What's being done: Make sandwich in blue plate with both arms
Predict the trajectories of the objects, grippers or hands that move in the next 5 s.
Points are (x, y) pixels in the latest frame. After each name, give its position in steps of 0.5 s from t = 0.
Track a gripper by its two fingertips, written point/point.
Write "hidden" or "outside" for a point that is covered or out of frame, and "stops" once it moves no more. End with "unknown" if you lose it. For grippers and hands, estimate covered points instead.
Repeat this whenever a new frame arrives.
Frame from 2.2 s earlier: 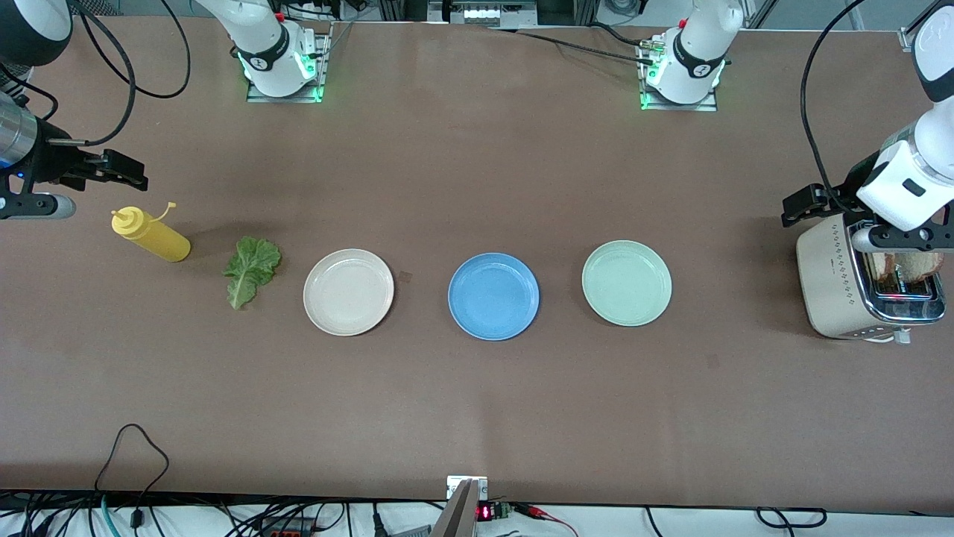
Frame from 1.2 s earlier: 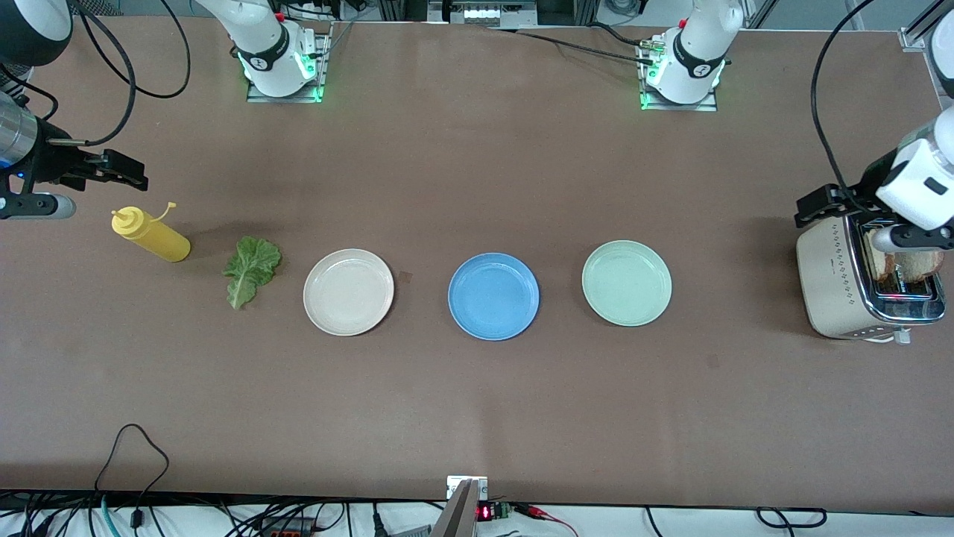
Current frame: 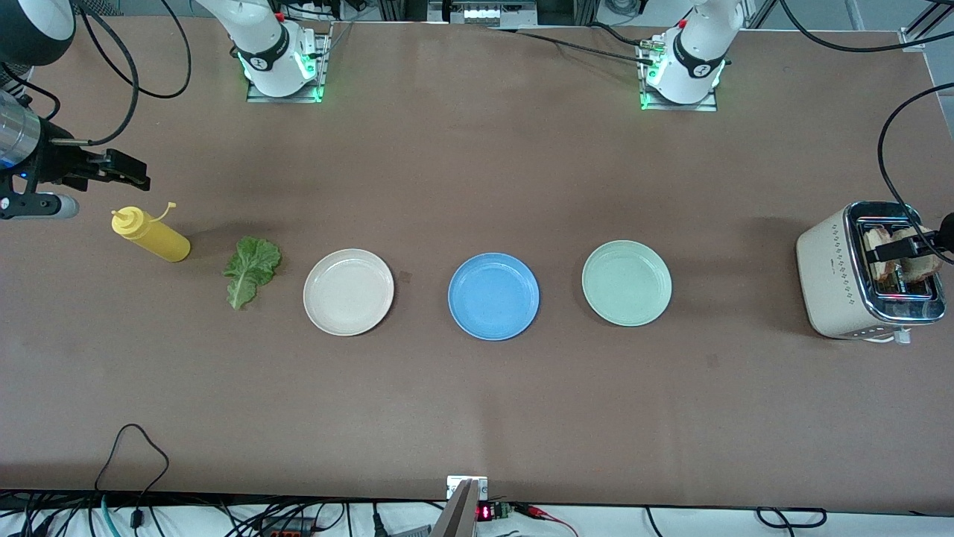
bread slice: (878, 258) (878, 258) (878, 258) (878, 258) (879, 258) (881, 256) (883, 247) (840, 232) (706, 226) (569, 255) (518, 271)
robot's left gripper: (869, 258)/(913, 249) (862, 255)/(907, 253) (861, 254)/(903, 253) (862, 253)/(895, 252) (867, 253)/(888, 252) (876, 250)/(884, 251) (885, 249)/(888, 249) (884, 215)/(887, 216) (723, 213)/(726, 214) (574, 247)/(577, 248) (496, 259)/(499, 259)
robot's right gripper: (87, 186)/(145, 185) (87, 186)/(145, 185) (87, 186)/(145, 185) (87, 185)/(145, 184) (84, 184)/(141, 185) (107, 200)/(161, 197) (143, 221)/(193, 216) (174, 238)/(222, 236) (195, 259)/(240, 258) (204, 268)/(246, 267) (204, 269)/(244, 270)

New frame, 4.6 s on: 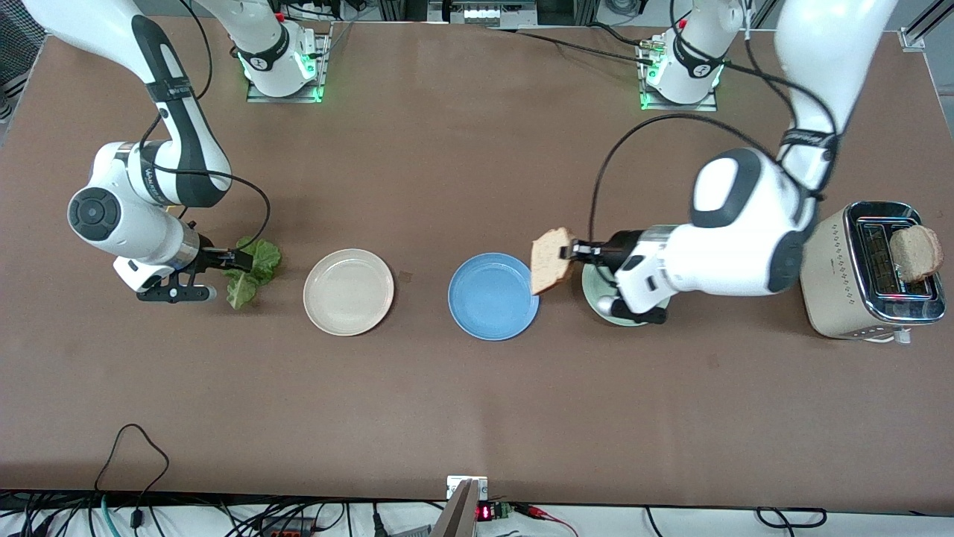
bread slice: (550, 260) (513, 273) (486, 283) (484, 285) (483, 285) (485, 287) (492, 292) stops
green lettuce leaf: (252, 268) (252, 268) (252, 268) (252, 268) (252, 268) (252, 268) (252, 268) (281, 260) (319, 249) (393, 254) (462, 268)
robot's left gripper: (561, 252)/(563, 253) (494, 260)/(496, 260) (493, 273)/(496, 273) (490, 277)/(493, 277) (490, 277)/(493, 277) (490, 279)/(502, 280) (504, 294)/(536, 293) (559, 302)/(596, 301) (650, 292)/(697, 292) (753, 273)/(809, 268) (803, 262)/(861, 261)
robot's right gripper: (203, 269)/(245, 269) (204, 270)/(244, 271) (207, 277)/(246, 281) (212, 283)/(250, 287) (219, 286)/(250, 289) (227, 288)/(244, 289) (234, 291)/(236, 291) (231, 283)/(233, 283) (281, 271)/(282, 271) (364, 265)/(365, 267) (432, 277)/(433, 278)

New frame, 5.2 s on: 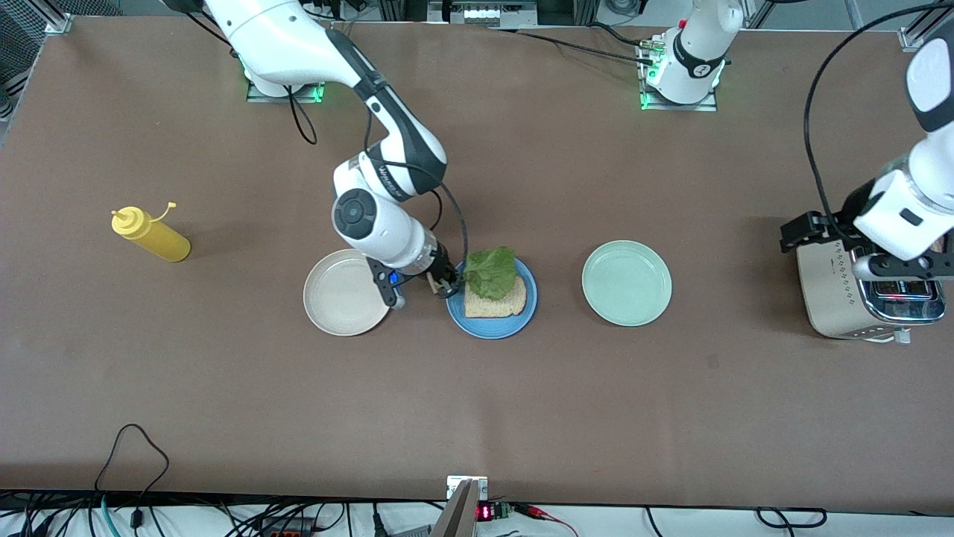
robot's left gripper: (783, 246)/(840, 245) (776, 242)/(832, 240) (774, 241)/(831, 240) (771, 245)/(827, 244) (772, 249)/(828, 248) (790, 220)/(848, 218) (804, 204)/(863, 203) (775, 228)/(830, 230) (787, 265)/(841, 266) (818, 222)/(877, 222) (826, 211)/(887, 211)
robot's right gripper: (458, 278)/(459, 280) (472, 284)/(472, 286) (467, 281)/(474, 297) (452, 273)/(468, 307) (383, 259)/(407, 295) (285, 217)/(321, 243) (195, 156)/(234, 162) (122, 161)/(163, 143) (87, 192)/(120, 159) (86, 213)/(108, 172) (102, 226)/(118, 185)

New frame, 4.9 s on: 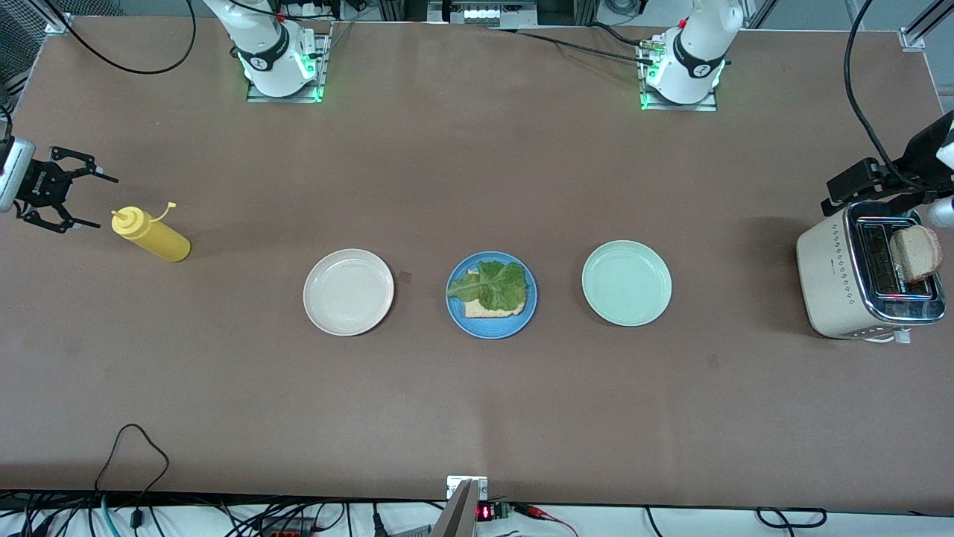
yellow mustard bottle: (152, 234) (152, 234) (152, 234) (155, 235) (159, 237) (164, 239) (167, 244) (168, 255) (179, 266) (217, 273) (280, 273)
robot's right gripper: (100, 225)/(116, 183) (110, 234)/(126, 195) (119, 247)/(136, 210) (143, 258)/(159, 223) (155, 261)/(170, 227) (175, 268)/(188, 234) (186, 265)/(194, 241) (189, 281)/(196, 258) (192, 292)/(196, 265) (226, 297)/(231, 268) (269, 296)/(275, 268)

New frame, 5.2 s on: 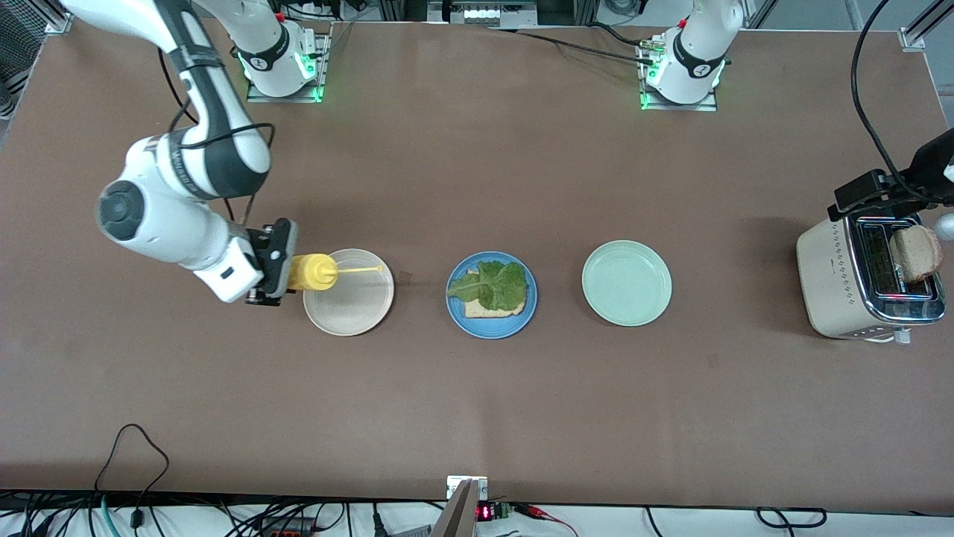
yellow mustard bottle: (309, 273) (375, 257) (409, 260) (423, 272) (406, 277) (350, 270) (243, 247) (170, 224) (137, 214) (138, 216) (145, 219)
robot's left gripper: (832, 215)/(891, 214) (831, 216)/(890, 214) (830, 217)/(888, 216) (839, 217)/(897, 215) (856, 215)/(914, 214) (850, 212)/(905, 209) (810, 210)/(866, 208) (810, 207)/(867, 205) (795, 206)/(853, 206) (803, 207)/(861, 206) (803, 223)/(858, 219)
robot's right gripper: (291, 292)/(298, 264) (345, 279)/(351, 252) (384, 278)/(392, 253) (401, 286)/(408, 262) (378, 297)/(388, 272) (319, 285)/(329, 257) (231, 269)/(235, 239) (175, 252)/(175, 223) (152, 237)/(151, 210) (167, 238)/(167, 214) (167, 238)/(168, 214)

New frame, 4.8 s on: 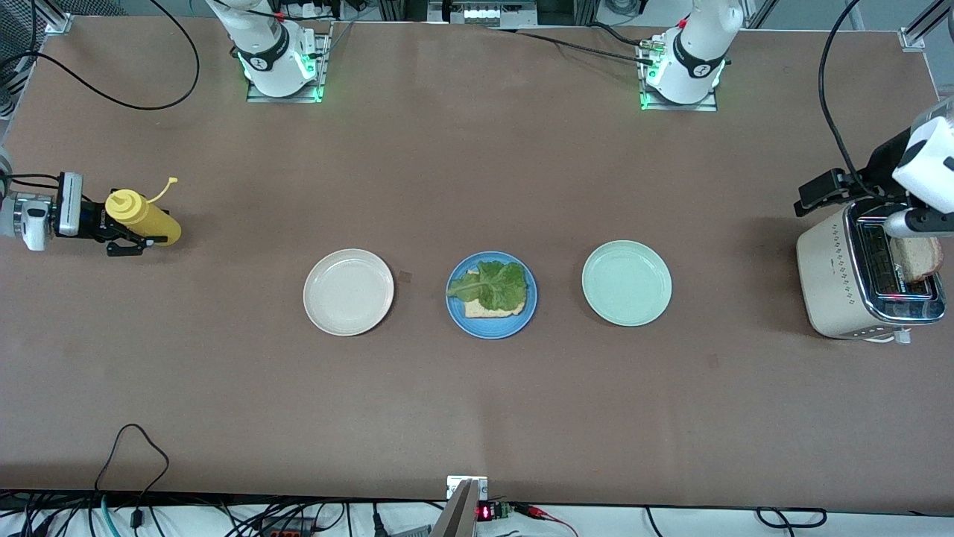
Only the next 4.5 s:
bread slice: (915, 254) (915, 254) (915, 254) (915, 254) (915, 254) (915, 254) (922, 251) (924, 250) (808, 252) (693, 254)
robot's left gripper: (798, 211)/(855, 209) (852, 236)/(902, 228) (898, 252)/(951, 251) (924, 250)/outside (918, 252)/outside (910, 252)/(935, 258) (921, 253)/(926, 254) outside (848, 223)/(853, 225) (720, 239)/(723, 240)
robot's right gripper: (168, 238)/(169, 215) (168, 239)/(170, 216) (171, 241)/(173, 218) (173, 242)/(175, 218) (169, 248)/(173, 213) (162, 245)/(168, 210) (149, 240)/(154, 204) (135, 237)/(141, 201) (110, 230)/(116, 193) (77, 214)/(81, 173)

